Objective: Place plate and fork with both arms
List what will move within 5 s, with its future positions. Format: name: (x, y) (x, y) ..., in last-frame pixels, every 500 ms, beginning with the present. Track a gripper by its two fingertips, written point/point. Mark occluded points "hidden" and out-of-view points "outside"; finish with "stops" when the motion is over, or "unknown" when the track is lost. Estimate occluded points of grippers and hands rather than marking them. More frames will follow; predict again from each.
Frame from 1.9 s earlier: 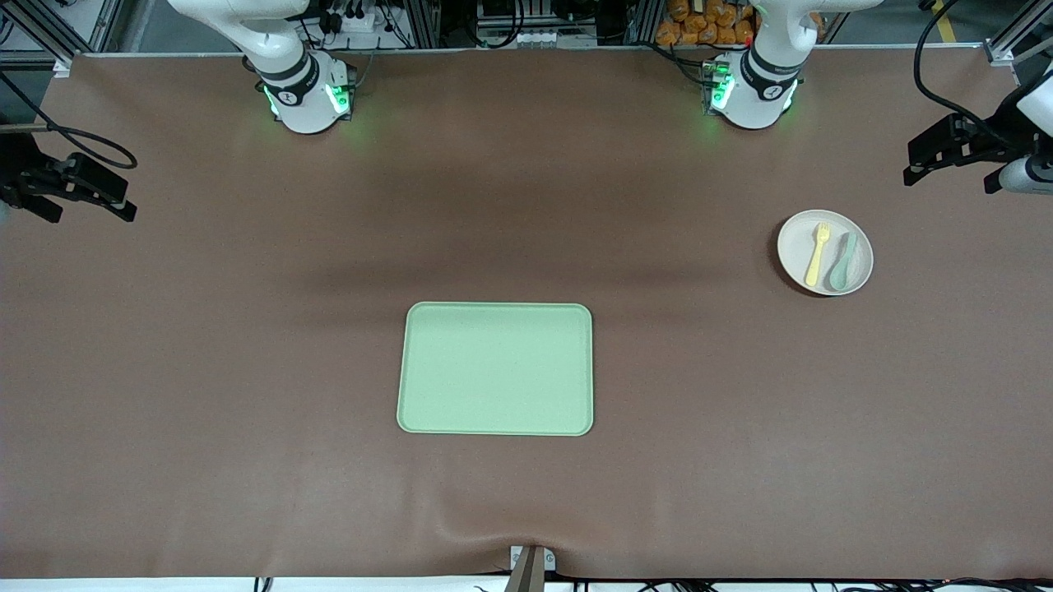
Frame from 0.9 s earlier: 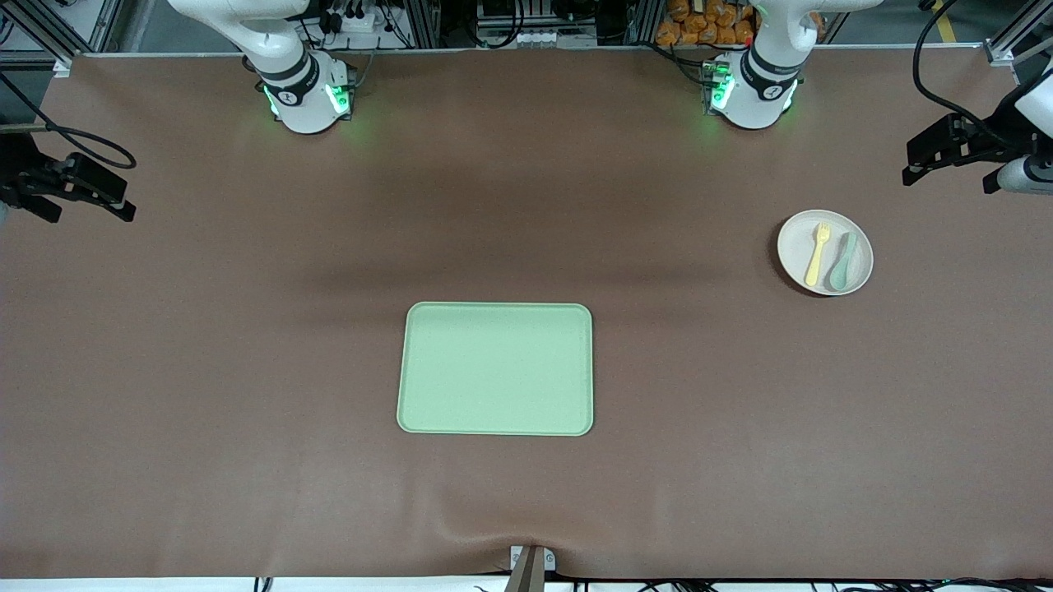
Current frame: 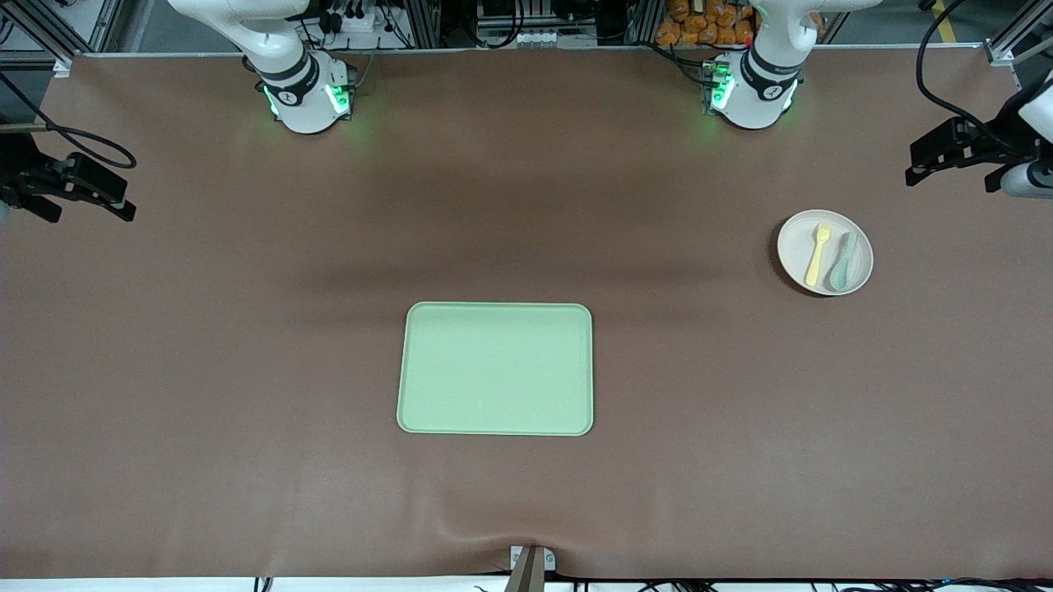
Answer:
robot's left gripper: (910, 180)/(983, 185) (950, 207)/(1016, 201) (945, 253)/(1001, 247) (917, 262)/(967, 262) (876, 271)/(919, 275) (876, 261)/(917, 269) (863, 260)/(903, 270) (860, 259)/(900, 269) (857, 259)/(893, 268) (866, 264)/(873, 266) (883, 268)/(886, 269)

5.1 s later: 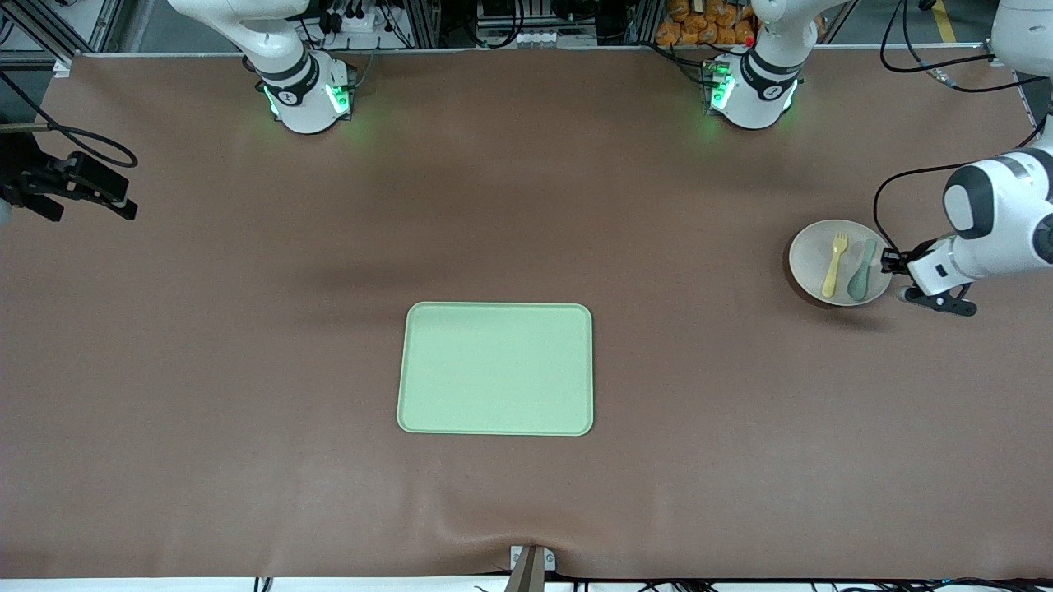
round beige plate: (841, 263) (840, 288) (739, 327) (637, 367) (581, 366) (526, 365) (516, 367) (508, 368) stops
yellow fork: (834, 263) (827, 288) (725, 327) (624, 365) (569, 365) (515, 365) (505, 365) stops
pale green spoon: (862, 271) (865, 293) (764, 332) (663, 370) (607, 368) (551, 365) (540, 367) (532, 368) stops
robot's left gripper: (886, 269)/(889, 270) (895, 288)/(898, 288) (817, 343)/(819, 343) (688, 361)/(691, 361) (590, 348)/(592, 348) (568, 354)/(570, 354) (561, 357)/(563, 357) (550, 357)/(555, 357) (547, 365)/(585, 362) (674, 391)/(726, 383) (765, 329)/(825, 318)
robot's right gripper: (63, 213)/(132, 213) (63, 213)/(132, 213) (64, 213)/(132, 213) (64, 213)/(132, 212) (63, 213)/(131, 213) (67, 216)/(136, 214) (109, 251)/(172, 247) (162, 270)/(222, 263) (246, 307)/(304, 301) (374, 351)/(427, 349) (453, 375)/(499, 376)

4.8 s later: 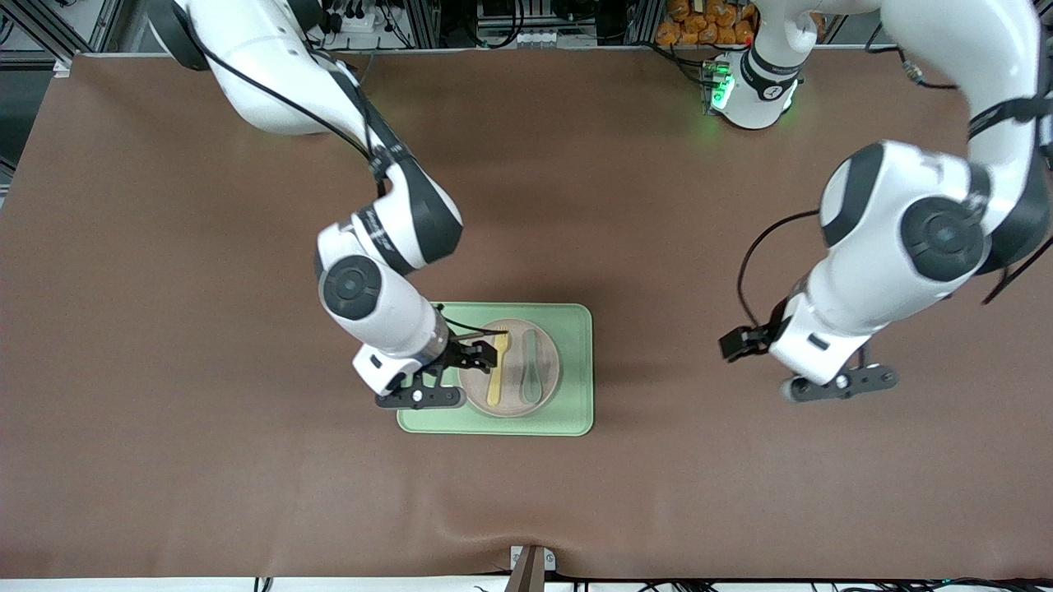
yellow fork: (497, 365) (497, 365) (497, 365) (497, 365) (497, 365) (497, 365) (480, 371) hidden (436, 380) stops
robot's left gripper: (732, 356)/(788, 347) (827, 285)/(891, 275) (857, 245)/(924, 235) (874, 198)/(946, 195) (868, 177)/(941, 179) (880, 166)/(954, 170) (880, 162)/(955, 167) (886, 154)/(962, 158) (877, 150)/(953, 156) (872, 147)/(948, 153) (880, 142)/(956, 147)
robot's right gripper: (437, 371)/(486, 369) (472, 366)/(508, 367) (472, 357)/(502, 358) (483, 351)/(508, 353) (486, 348)/(510, 350) (492, 349)/(504, 350) (480, 354)/(492, 355) (435, 368)/(447, 369) (427, 368)/(439, 369) (421, 362)/(447, 363) (359, 360)/(406, 368)

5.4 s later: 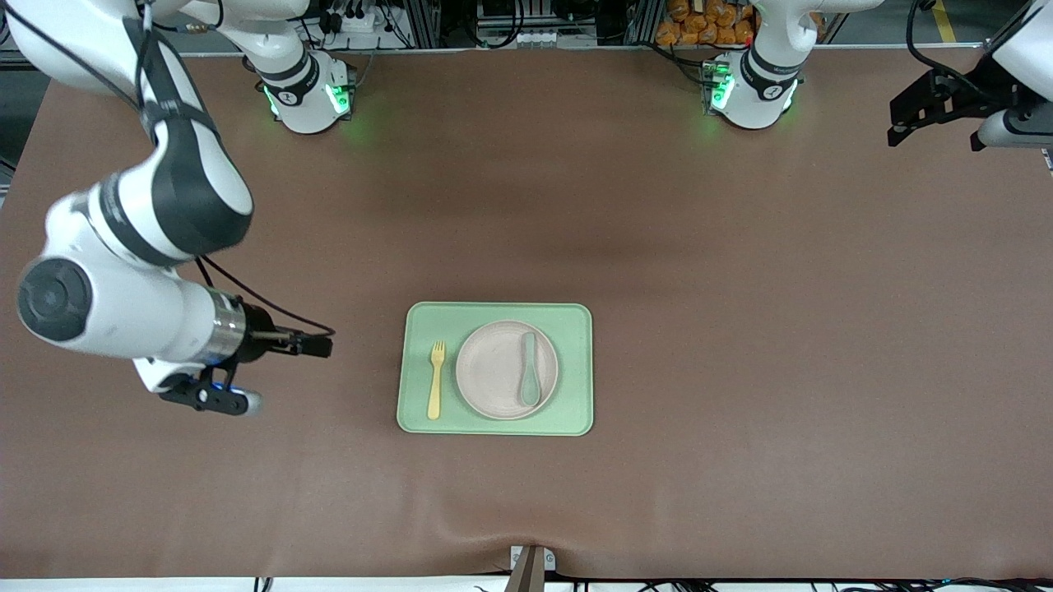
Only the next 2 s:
robot's left gripper: (893, 141)/(968, 145) (888, 177)/(959, 179) (889, 196)/(961, 198) (903, 203)/(976, 203) (907, 206)/(980, 206)
robot's right gripper: (276, 338)/(327, 348) (163, 269)/(226, 276) (116, 199)/(180, 207) (88, 208)/(155, 211) (79, 222)/(148, 225)

